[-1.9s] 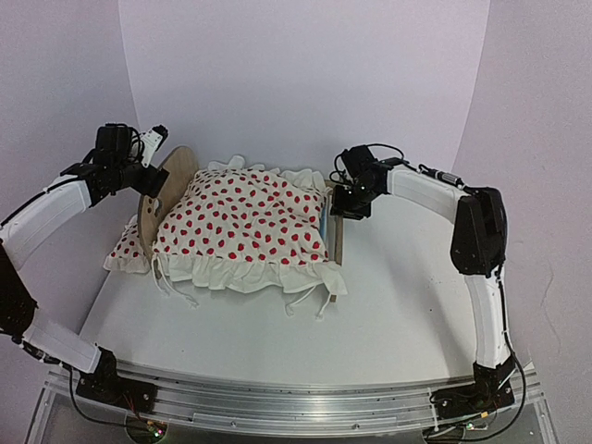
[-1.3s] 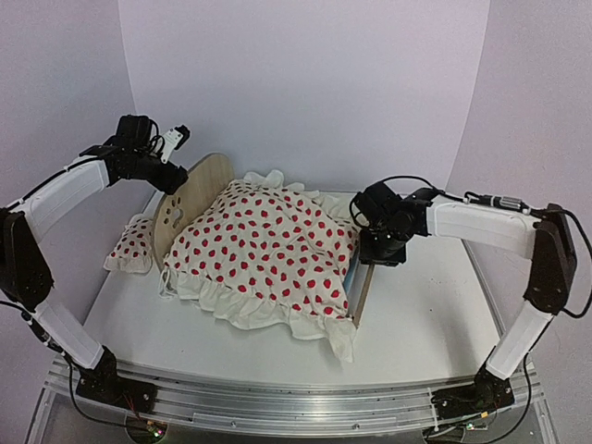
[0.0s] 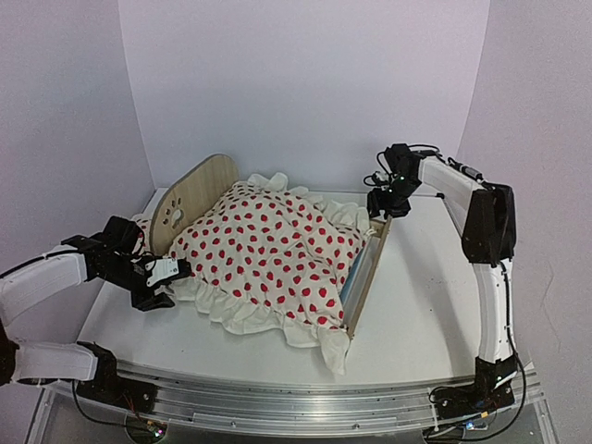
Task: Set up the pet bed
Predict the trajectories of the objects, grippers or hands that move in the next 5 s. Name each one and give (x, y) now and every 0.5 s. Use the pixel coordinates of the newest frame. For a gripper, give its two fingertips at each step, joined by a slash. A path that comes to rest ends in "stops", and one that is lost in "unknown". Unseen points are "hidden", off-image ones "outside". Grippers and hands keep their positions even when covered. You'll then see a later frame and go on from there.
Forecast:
wooden pet bed frame: (261, 245) (281, 254) (293, 259) (276, 250) (276, 250) (276, 250) (276, 250) (276, 250) (276, 250) (276, 250) (283, 241)
large strawberry-print ruffled cushion: (269, 260) (280, 256) (286, 251) (272, 240) (272, 240) (273, 240) (275, 240) (273, 246) (275, 246) (275, 246) (280, 240)
robot's left gripper: (169, 284)/(172, 305) (192, 249)/(197, 267) (235, 205)/(240, 223) (233, 159)/(244, 181) (170, 151)/(182, 171) (192, 233)/(191, 253) (186, 238)/(186, 238) (180, 239)/(177, 254) (194, 230)/(188, 252) (189, 278)/(182, 295) (194, 260)/(192, 278)
robot's right gripper: (367, 218)/(384, 218) (387, 258)/(405, 260) (368, 319)/(387, 322) (311, 331)/(331, 330) (283, 261)/(306, 249) (250, 298)/(264, 286) (267, 296)/(268, 296) (261, 307)/(268, 302) (335, 198)/(361, 197) (372, 183)/(393, 182) (376, 187)/(381, 185)

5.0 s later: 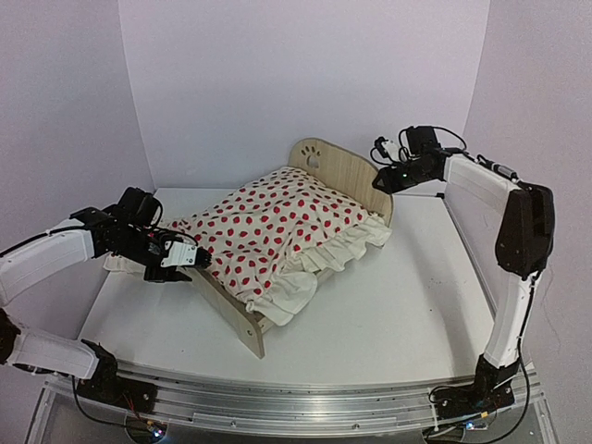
wooden pet bed frame: (280, 241) (329, 241) (342, 242) stops
large strawberry-print ruffled cushion: (278, 240) (318, 240) (329, 241) (329, 241) (329, 241) (329, 241) (334, 239) stops
robot's left gripper: (193, 263)/(190, 281) (218, 228)/(217, 248) (229, 216)/(233, 234) (195, 185)/(203, 206) (189, 216)/(197, 237) (192, 215)/(200, 235) (219, 232)/(225, 246) (252, 236)/(259, 248) (261, 237)/(267, 245) (261, 239)/(262, 239) (237, 238)/(237, 238)
robot's right gripper: (374, 185)/(379, 184) (419, 221)/(431, 221) (435, 213)/(459, 219) (363, 182)/(381, 182) (237, 281)/(253, 266) (244, 273)/(247, 270) (270, 234)/(270, 234) (271, 225)/(271, 224) (274, 219)/(274, 219) (280, 220)/(280, 220) (286, 220)/(286, 220)

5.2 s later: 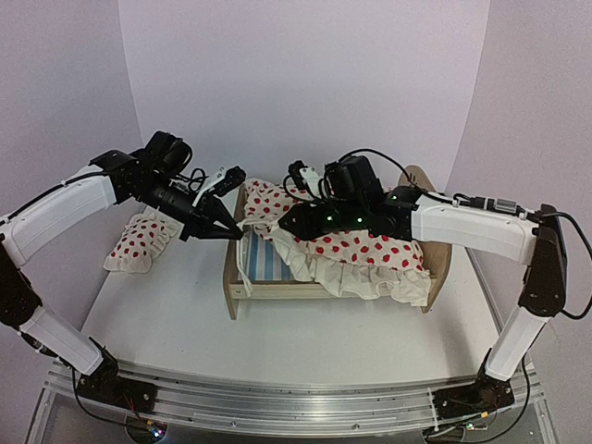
robot's left gripper: (242, 236)/(242, 236) (234, 278)/(234, 278) (191, 327)/(187, 337) (222, 270)/(224, 281) (234, 267)/(236, 273) (236, 270)/(236, 270) (245, 260)/(245, 260) (250, 258)/(250, 258) (249, 252)/(249, 252) stops
robot's right gripper: (282, 223)/(286, 222) (284, 242)/(297, 239) (256, 282)/(271, 276) (239, 284)/(244, 283) (235, 284)/(241, 283) (244, 276)/(251, 275) (257, 270)/(266, 266) (244, 277)/(250, 274) (247, 279)/(247, 279) (247, 278)/(253, 275) (244, 261)/(247, 260)

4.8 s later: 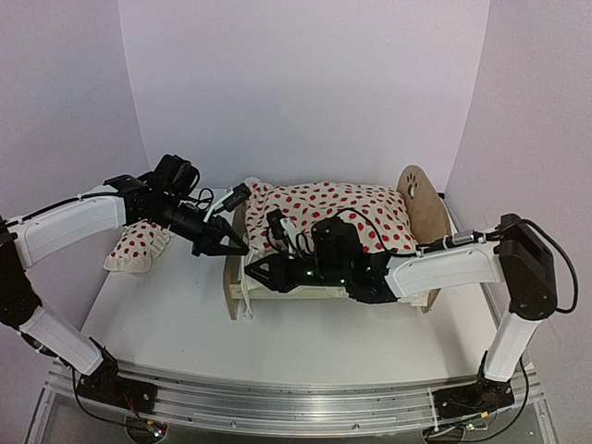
robot's left gripper: (248, 251)/(248, 252) (247, 251)/(247, 251) (247, 246)/(247, 248) (233, 257)/(239, 265) (252, 266)/(256, 269) (257, 260)/(257, 261) (241, 259)/(241, 259) (239, 215)/(239, 215) (238, 199)/(238, 199) (238, 202)/(238, 203) (230, 227)/(230, 227)
robot's right gripper: (246, 270)/(252, 268) (247, 261)/(248, 261) (264, 258)/(264, 258) (264, 242)/(264, 242) (263, 244)/(264, 244) (263, 245)/(263, 245) (280, 257)/(281, 257) (279, 245)/(279, 245) (279, 235)/(279, 234) (280, 234)/(281, 234) (280, 241)/(280, 241)

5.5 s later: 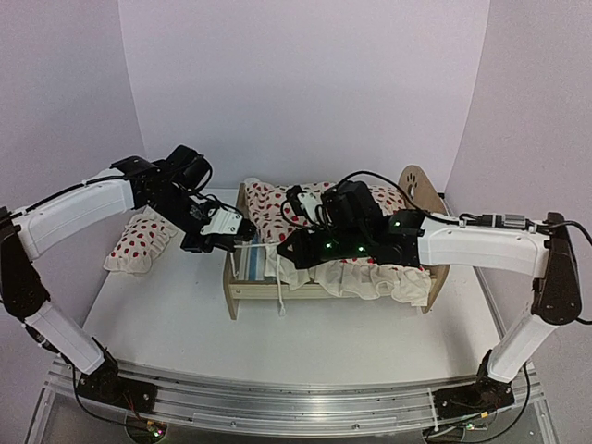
wooden pet bed frame: (342, 242) (342, 242) (342, 242) (342, 242) (342, 242) (346, 238) (351, 233) (355, 228) (355, 228) (356, 227) (344, 230)
large strawberry-print ruffled cushion: (337, 240) (335, 241) (334, 241) (334, 241) (334, 241) (338, 235) (343, 227) (347, 221) (348, 220) (349, 219) (334, 226)
robot's left gripper: (233, 249)/(233, 250) (243, 255)/(236, 277) (250, 274)/(244, 294) (253, 276)/(248, 296) (254, 283)/(252, 296) (256, 290)/(256, 294) (266, 274)/(266, 277) (272, 267)/(272, 270) (273, 267)/(274, 270) (274, 266)/(274, 269) (262, 272)/(263, 275)
robot's right gripper: (281, 250)/(281, 250) (271, 274)/(278, 273) (274, 279)/(291, 275) (299, 270)/(316, 265) (302, 276)/(319, 272) (302, 277)/(319, 273) (290, 311)/(302, 301) (260, 319)/(273, 309) (250, 301)/(268, 290) (258, 294)/(258, 294) (265, 314)/(265, 314)

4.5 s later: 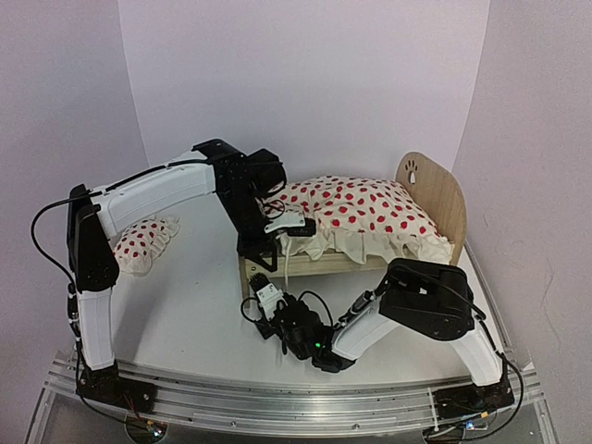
wooden pet bed frame: (356, 227) (344, 230) (339, 234) stops
large strawberry-print ruffled cushion: (349, 219) (334, 226) (331, 230) (331, 230) (331, 230) (328, 230) stops
robot's left gripper: (274, 266)/(274, 269) (262, 272)/(263, 275) (256, 272)/(256, 283) (250, 240)/(249, 257) (258, 248)/(258, 251) (230, 237)/(230, 237) (232, 234)/(230, 247) (258, 270)/(253, 287) (258, 272)/(258, 273) (233, 269)/(233, 270) (223, 288)/(223, 289)
robot's right gripper: (258, 294)/(258, 294) (265, 314)/(265, 314) (272, 324)/(272, 324) (273, 327)/(273, 327) (272, 328)/(272, 328) (266, 340)/(266, 339) (257, 345)/(257, 345) (259, 344)/(259, 344) (260, 344)/(260, 344) (262, 345)/(262, 345) (263, 351)/(263, 350)

